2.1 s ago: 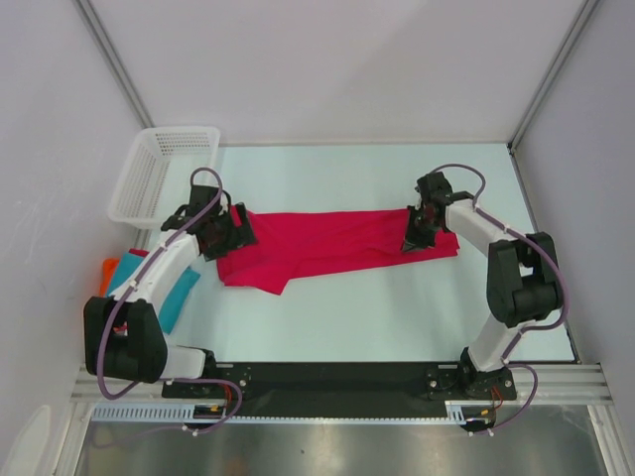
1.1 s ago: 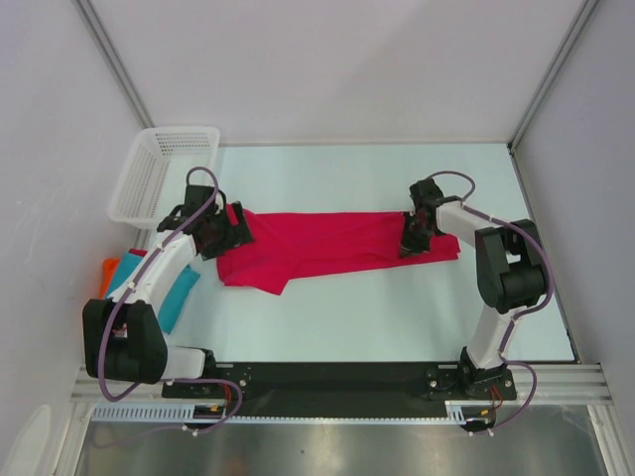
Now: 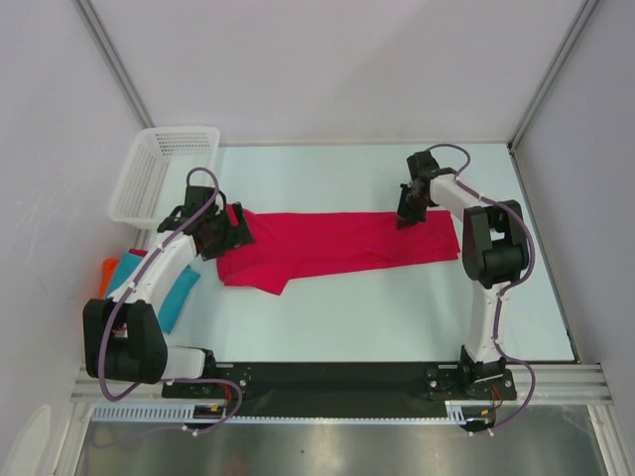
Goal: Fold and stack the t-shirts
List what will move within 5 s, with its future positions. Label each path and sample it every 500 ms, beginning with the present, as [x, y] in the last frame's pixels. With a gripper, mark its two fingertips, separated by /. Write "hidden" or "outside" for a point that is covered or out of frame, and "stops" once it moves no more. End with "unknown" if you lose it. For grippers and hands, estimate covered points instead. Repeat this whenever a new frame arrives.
robot's right gripper: [399, 226]/[399, 226] [422, 234]/[423, 234] [434, 239]/[435, 239] [436, 230]/[438, 231] [434, 229]/[437, 230] [434, 243]/[438, 245] [438, 244]/[441, 245] [430, 233]/[433, 234] [427, 237]/[430, 238] [432, 246]/[435, 247] [429, 229]/[433, 231]

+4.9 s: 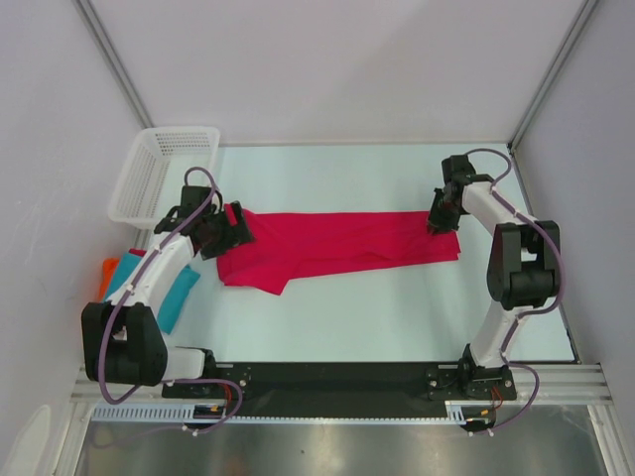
red t-shirt: [320, 246] [320, 246] [320, 246] [320, 246] [320, 246] [320, 246] [320, 246] [320, 246] [320, 246] [323, 245] [334, 238]
robot's left gripper: [226, 251]/[253, 240] [225, 251]/[253, 240] [224, 251]/[252, 240] [221, 252]/[249, 240] [222, 252]/[250, 240] [221, 250]/[249, 238] [221, 249]/[249, 238] [242, 266]/[265, 251] [219, 279]/[245, 261] [227, 284]/[248, 269] [246, 261]/[246, 261]
robot's right gripper: [429, 232]/[433, 233] [436, 231]/[443, 233] [437, 234]/[444, 237] [440, 241]/[440, 241] [440, 254]/[440, 254] [439, 256]/[441, 257] [440, 255]/[445, 256] [419, 222]/[424, 224] [412, 219]/[417, 221] stops

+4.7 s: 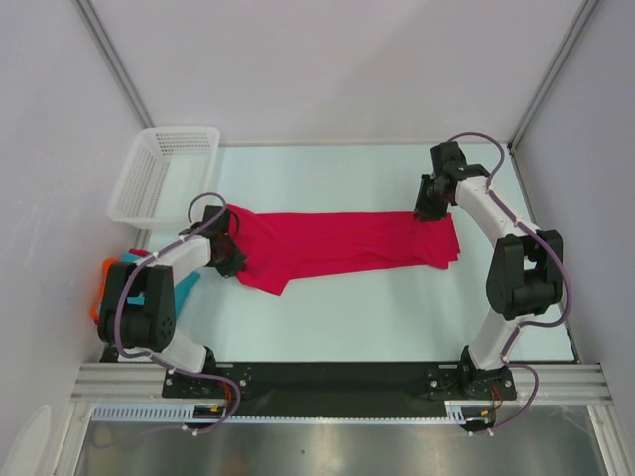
red t-shirt: [324, 245] [338, 235] [334, 225] [324, 218] [323, 217] [319, 217] [316, 217] [316, 218] [319, 221] [322, 238] [322, 262]
robot's left gripper: [243, 272]/[243, 272] [245, 238]/[245, 238] [227, 204]/[227, 204] [225, 189]/[233, 182] [225, 193]/[244, 179] [282, 199]/[305, 192] [320, 219]/[345, 215] [341, 244]/[364, 241] [368, 255]/[390, 254] [366, 279]/[384, 277] [341, 318]/[358, 310]
robot's right gripper: [414, 218]/[419, 219] [415, 218]/[420, 219] [419, 216]/[424, 217] [421, 214]/[426, 216] [420, 214]/[425, 215] [416, 221]/[421, 223] [415, 229]/[421, 231] [424, 230]/[430, 232] [429, 230]/[435, 232] [434, 219]/[440, 221] [431, 212]/[438, 215]

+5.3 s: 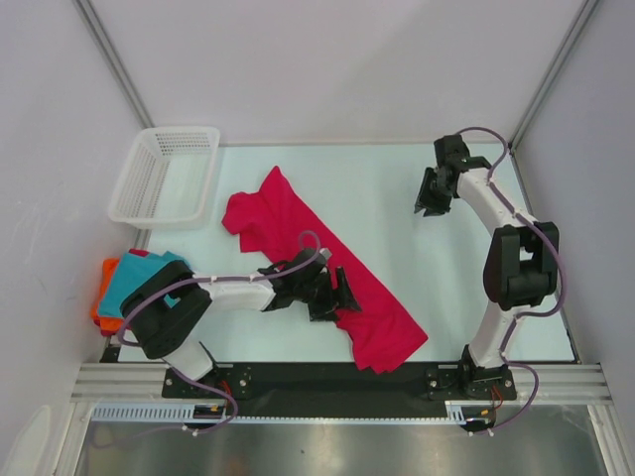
red t-shirt: [319, 270] [319, 270] [319, 270] [319, 270] [325, 255] [338, 242] [352, 231] stops
robot's left gripper: [338, 319]/[360, 310] [293, 285]/[326, 277] [260, 295]/[294, 286] [255, 302]/[289, 292] [251, 305]/[285, 294] [250, 305]/[284, 294] [263, 308]/[296, 300] [282, 305]/[313, 299] [309, 304]/[337, 299] [313, 308]/[340, 303] [324, 318]/[350, 315]
robot's right gripper: [416, 211]/[424, 214] [377, 207]/[387, 210] [335, 206]/[341, 209] [303, 224]/[308, 228] [317, 211]/[317, 211] [365, 185]/[365, 185] [383, 179]/[384, 180] [388, 203]/[390, 205] [383, 244]/[387, 246] [391, 254]/[395, 256] [396, 296]/[403, 298]

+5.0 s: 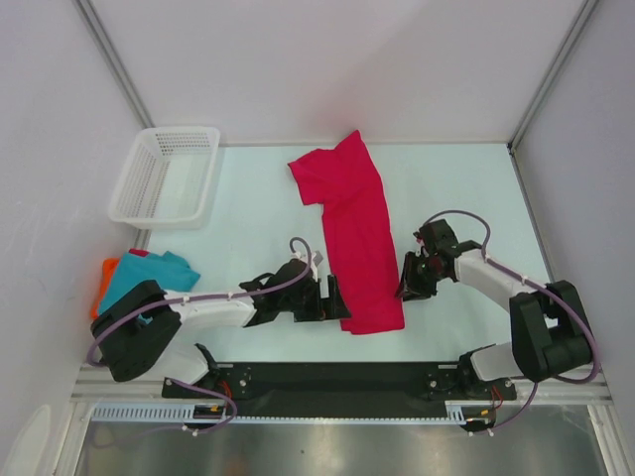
red t-shirt: [352, 232] [352, 232] [352, 232] [352, 232] [352, 232] [352, 232] [352, 230] [349, 228] [343, 224] [342, 217] [342, 212]
robot's left gripper: [324, 318]/[350, 315] [344, 322]/[368, 320] [341, 324]/[366, 322] [345, 323]/[370, 322] [348, 322]/[372, 321] [342, 323]/[363, 323] [354, 327]/[354, 327] [342, 319]/[342, 319] [320, 312]/[320, 312] [310, 264]/[310, 264] [317, 247]/[317, 247]
robot's right gripper: [396, 296]/[403, 298] [394, 315]/[402, 317] [389, 323]/[399, 325] [394, 323]/[404, 324] [397, 324]/[408, 326] [391, 325]/[401, 326] [392, 323]/[392, 323] [395, 319]/[395, 319] [381, 311]/[381, 311] [363, 251]/[363, 251] [370, 245]/[370, 245]

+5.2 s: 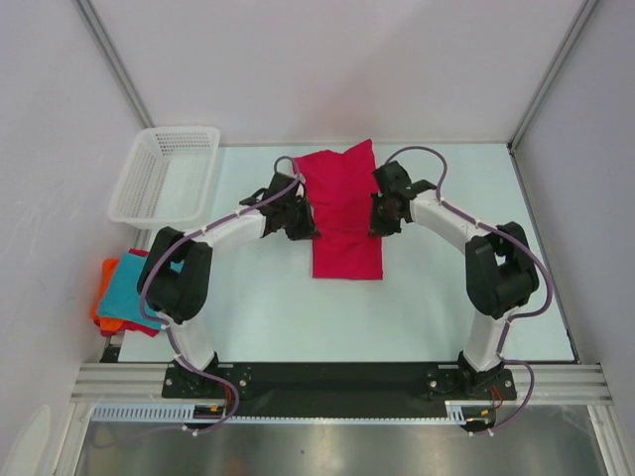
robot's left gripper: [319, 236]/[319, 236] [313, 236]/[327, 231] [300, 248]/[327, 240] [301, 277]/[329, 271] [311, 275]/[338, 271] [315, 271]/[341, 267] [328, 273]/[328, 273] [328, 273]/[328, 273] [328, 273]/[328, 273] [328, 273]/[328, 273] [320, 281]/[320, 281]
robot's right gripper: [372, 235]/[372, 235] [367, 227]/[375, 228] [365, 228]/[373, 229] [379, 280]/[392, 281] [377, 271]/[390, 272] [369, 265]/[381, 267] [368, 264]/[378, 265] [376, 270]/[386, 271] [378, 273]/[388, 274] [377, 274]/[377, 274] [377, 287]/[377, 287]

